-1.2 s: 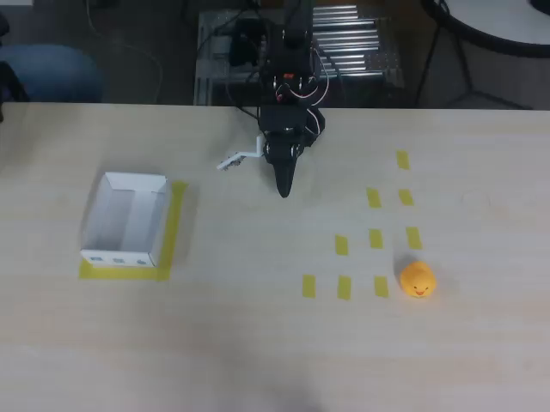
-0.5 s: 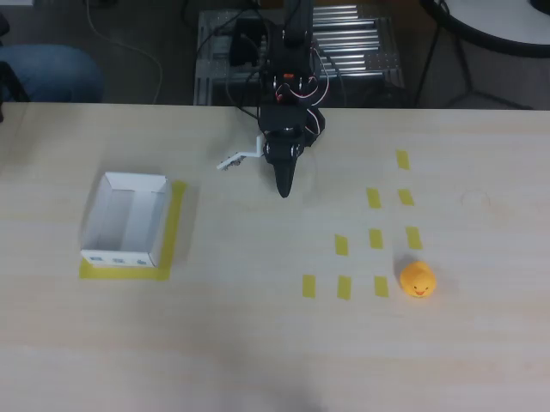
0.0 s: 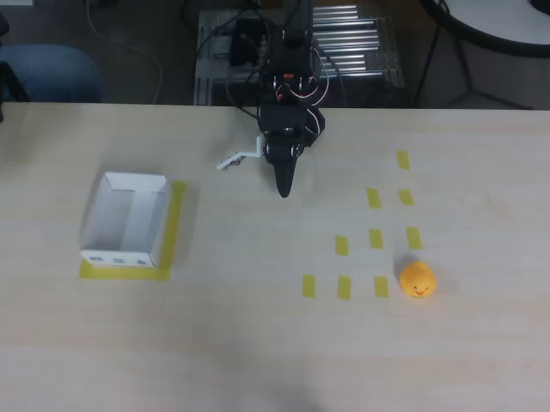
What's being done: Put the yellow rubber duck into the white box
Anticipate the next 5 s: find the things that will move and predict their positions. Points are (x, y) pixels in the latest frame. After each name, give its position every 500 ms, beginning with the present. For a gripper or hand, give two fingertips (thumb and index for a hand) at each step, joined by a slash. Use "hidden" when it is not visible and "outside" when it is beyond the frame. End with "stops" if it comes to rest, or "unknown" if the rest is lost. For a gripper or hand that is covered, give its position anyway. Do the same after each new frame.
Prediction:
yellow rubber duck: (418, 280) (418, 280) (418, 280) (418, 280) (418, 280) (418, 280) (418, 280) (418, 280) (417, 280) (415, 281) (399, 275)
human hand: outside outside outside outside outside outside outside (3, 252)/(11, 239) (8, 267)/(20, 247) outside outside
gripper: (285, 197)/(285, 197) (285, 197)/(285, 197) (285, 197)/(285, 197) (285, 198)/(285, 198) (281, 195)/(286, 200) (330, 219)/(359, 238) (366, 254)/(421, 283) (388, 265)/(446, 290) (396, 270)/(447, 291) (406, 284)/(423, 291) (404, 283)/(417, 289)

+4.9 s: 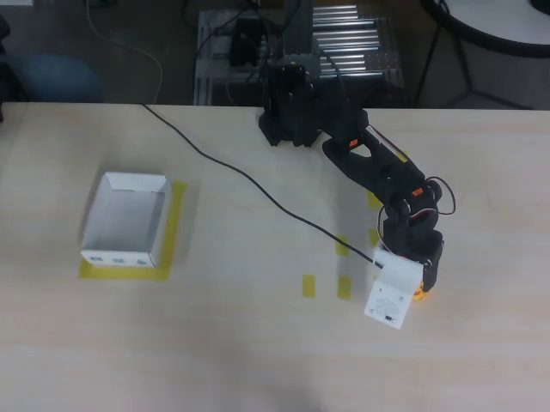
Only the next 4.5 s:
yellow rubber duck: (412, 282) (346, 244) (181, 176) (132, 194) (134, 204) (128, 211) (127, 219) (128, 224) stops
gripper: (407, 285)/(421, 290) (347, 255)/(356, 260) (179, 181)/(176, 184) (131, 193)/(126, 198) (132, 203)/(129, 208) (127, 205)/(117, 220) (124, 202)/(110, 226) (134, 208)/(107, 237) (246, 168)/(245, 166) (293, 198)/(293, 198)

